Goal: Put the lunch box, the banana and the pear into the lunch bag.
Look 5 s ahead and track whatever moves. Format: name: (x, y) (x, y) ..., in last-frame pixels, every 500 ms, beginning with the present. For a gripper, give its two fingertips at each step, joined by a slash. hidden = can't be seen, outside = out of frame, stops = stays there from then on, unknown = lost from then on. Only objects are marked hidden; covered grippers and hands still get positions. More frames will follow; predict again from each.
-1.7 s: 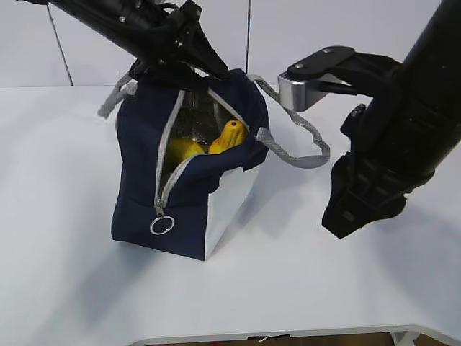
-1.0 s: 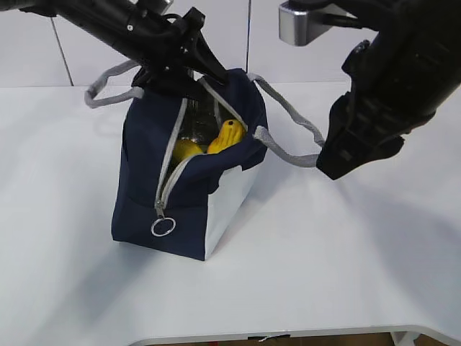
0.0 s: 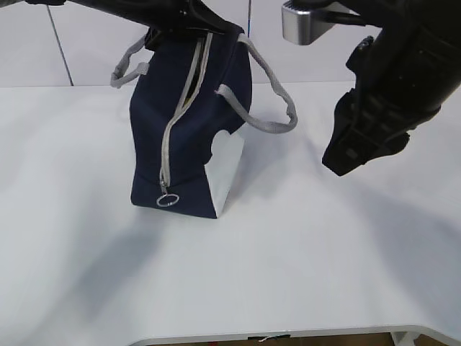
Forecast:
robot's left gripper: (229, 29)/(229, 29) (221, 36)/(228, 26) (217, 46)/(229, 29) (193, 51)/(204, 34) (174, 20)/(185, 1) outside outside outside outside stops
robot's right gripper: (330, 166)/(340, 152) (331, 166)/(340, 152) (331, 166)/(340, 152) (331, 166)/(340, 152) (325, 168)/(335, 154) (304, 173)/(315, 161) (262, 163)/(275, 153) (251, 234)/(258, 216) (316, 261)/(321, 242) (321, 165)/(336, 154) (281, 183)/(295, 169)

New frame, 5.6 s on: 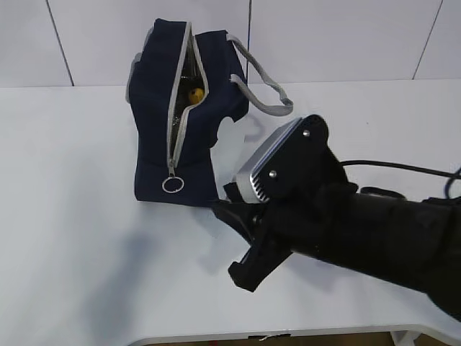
robot's right gripper: (216, 207)/(229, 191) (190, 212)/(204, 200) (167, 217)/(189, 200) (164, 199)/(187, 187) (158, 195)/(181, 183) (156, 192)/(179, 180) (145, 185)/(169, 174) (144, 191)/(167, 180) (146, 191)/(167, 181) (158, 187)/(172, 181) (167, 183)/(169, 182)

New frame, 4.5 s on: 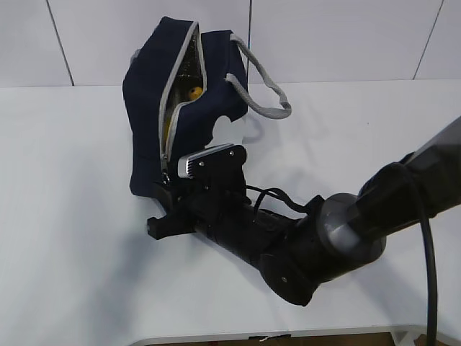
navy and white lunch bag: (182, 110) (182, 110) (182, 110) (184, 110) (186, 111) (184, 110) (184, 109) (184, 107) (182, 108) (175, 119) (155, 136)
robot's left gripper: outside outside outside (7, 4)/(29, 3) (16, 73)/(36, 74) (40, 108)/(56, 110) (91, 122)/(104, 128) (131, 113)/(148, 122) (153, 114)/(155, 115) (144, 128)/(145, 128) (115, 157)/(115, 157)
robot's right gripper: (158, 187)/(172, 181) (167, 183)/(169, 182) (158, 188)/(159, 187) (163, 166)/(164, 165) (169, 128)/(171, 127) (167, 62)/(169, 61) (171, 47)/(172, 46) (168, 31)/(169, 30) (171, 22)/(172, 22) (183, 8)/(184, 7) outside

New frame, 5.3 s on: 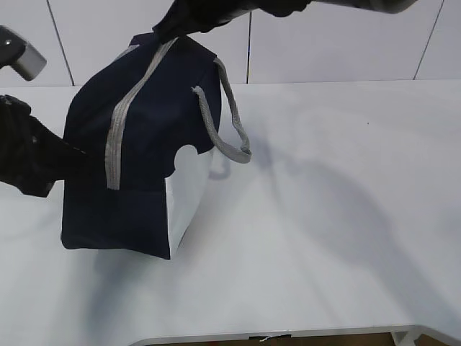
navy and white lunch bag: (139, 148) (131, 158) (122, 169) (114, 180) (111, 181) (104, 183) (95, 191) (88, 194) (86, 193) stops
robot's left gripper: (95, 165)/(95, 165) (76, 202)/(77, 202) (69, 184)/(86, 201) (39, 94)/(67, 103) (75, 98)/(101, 99) (86, 118)/(86, 119) (60, 123)/(60, 123) (29, 116)/(30, 116) (33, 115)/(33, 115) (33, 107)/(41, 113) outside/(24, 50)
robot's right gripper: (198, 8)/(199, 8) (198, 45)/(200, 44) (190, 64)/(192, 64) (172, 42)/(173, 42) (164, 51)/(165, 51) (161, 52)/(163, 52) (184, 68)/(185, 68) (194, 112)/(195, 112) (194, 118)/(195, 118) (187, 82)/(210, 79) (205, 20)/(234, 14)

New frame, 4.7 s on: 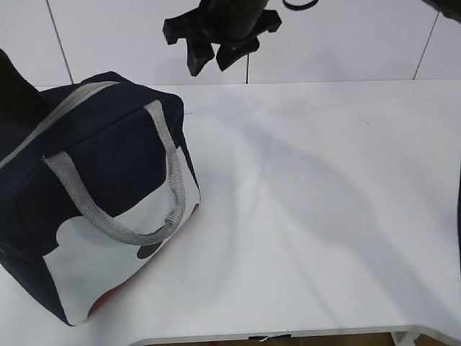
robot's left gripper: (27, 98)/(44, 108) outside outside outside outside outside stops
robot's right gripper: (198, 66)/(225, 61) (208, 6)/(237, 1) outside outside (351, 34)/(387, 20) (447, 66)/outside outside outside stops

